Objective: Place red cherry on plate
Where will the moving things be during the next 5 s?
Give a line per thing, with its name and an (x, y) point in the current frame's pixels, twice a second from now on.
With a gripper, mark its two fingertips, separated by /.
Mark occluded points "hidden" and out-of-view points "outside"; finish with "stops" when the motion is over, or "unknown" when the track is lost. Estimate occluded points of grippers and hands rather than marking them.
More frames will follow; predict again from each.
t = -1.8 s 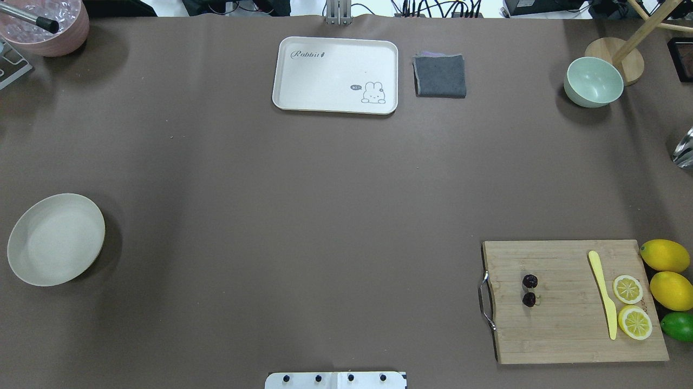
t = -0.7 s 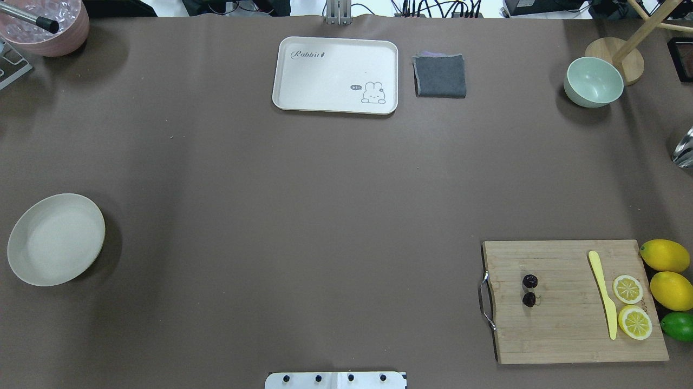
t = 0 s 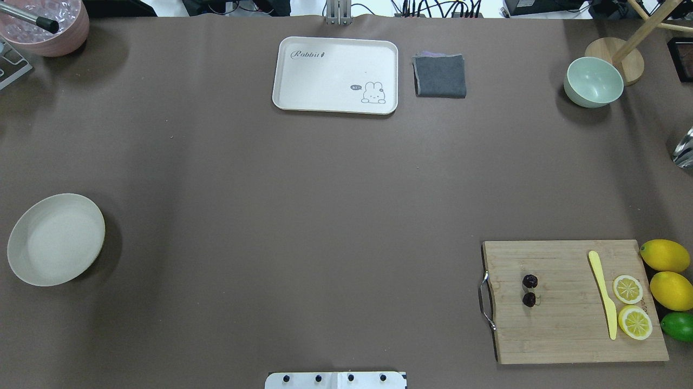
round cream plate: (56, 240) (56, 240) (56, 240) (56, 240) (56, 240) (56, 240) (56, 240) (56, 240) (60, 241) (65, 241) (80, 229)
robot's left gripper: outside outside outside outside outside outside outside/(22, 200) (16, 210)/(38, 218) (24, 217)/(34, 221) (30, 219)/(31, 219) (42, 218)/(42, 218)

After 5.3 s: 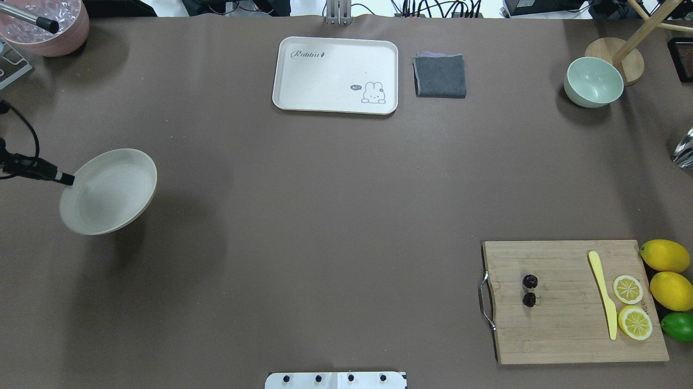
round cream plate: (108, 191) (198, 136) (286, 156) (315, 181) (327, 201) (340, 221) stops
robot's left gripper: (73, 181)/(73, 181) (150, 126)/(151, 126) (241, 152)/(242, 151) (287, 204)/(288, 204) (295, 218)/(296, 218) (278, 202)/(301, 199) (223, 141)/(262, 139) (180, 108)/(220, 113) (165, 104)/(205, 109) (149, 101)/(189, 105) (143, 97)/(184, 103)
robot's right gripper: outside outside outside outside outside outside (668, 134)/outside (596, 180)/(640, 193) (531, 234)/(573, 247) (509, 274)/(551, 283) (515, 293)/(555, 300)

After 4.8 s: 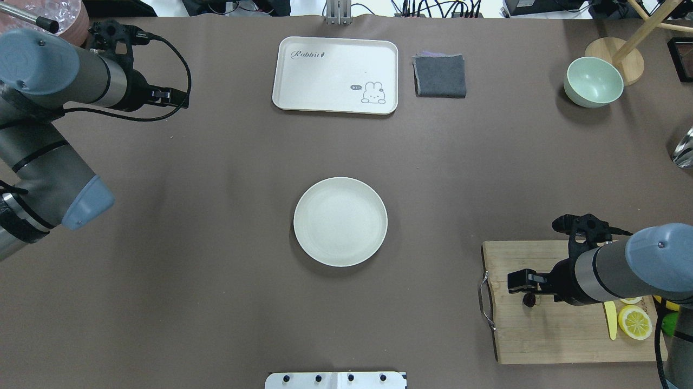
pair of dark red cherries: (530, 291) (530, 291) (523, 275) (517, 257) (475, 231) (394, 212) (348, 222) (339, 227) stops
robot's left gripper: (145, 99)/(185, 103) (143, 97)/(183, 102) (143, 97)/(184, 102) (143, 96)/(184, 102) (122, 88)/(163, 93) (93, 87)/(135, 94) (87, 90)/(130, 98) (87, 90)/(130, 97) (88, 96)/(130, 103) (69, 114)/(109, 124) outside/(33, 106)
robot's right gripper: (511, 286)/(552, 294) (521, 296)/(550, 301) (536, 296)/(539, 296) (538, 277)/(539, 277) (482, 233)/(484, 234) (395, 211)/(396, 211) (349, 225)/(350, 225) (331, 231)/(339, 232) (322, 208)/(360, 215) (408, 171)/(450, 175) (542, 152)/(584, 149)

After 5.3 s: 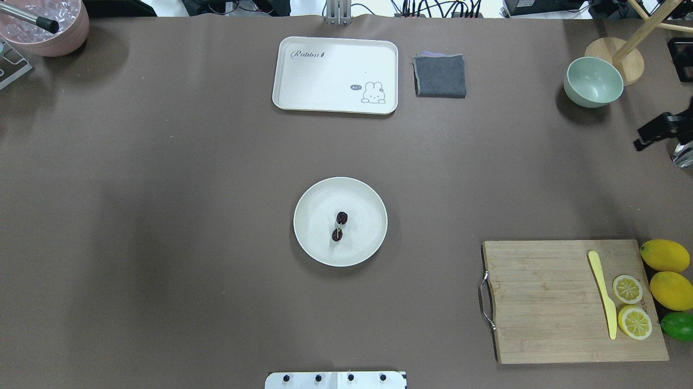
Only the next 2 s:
robot's right gripper: (640, 147)/(681, 141) outside outside outside outside

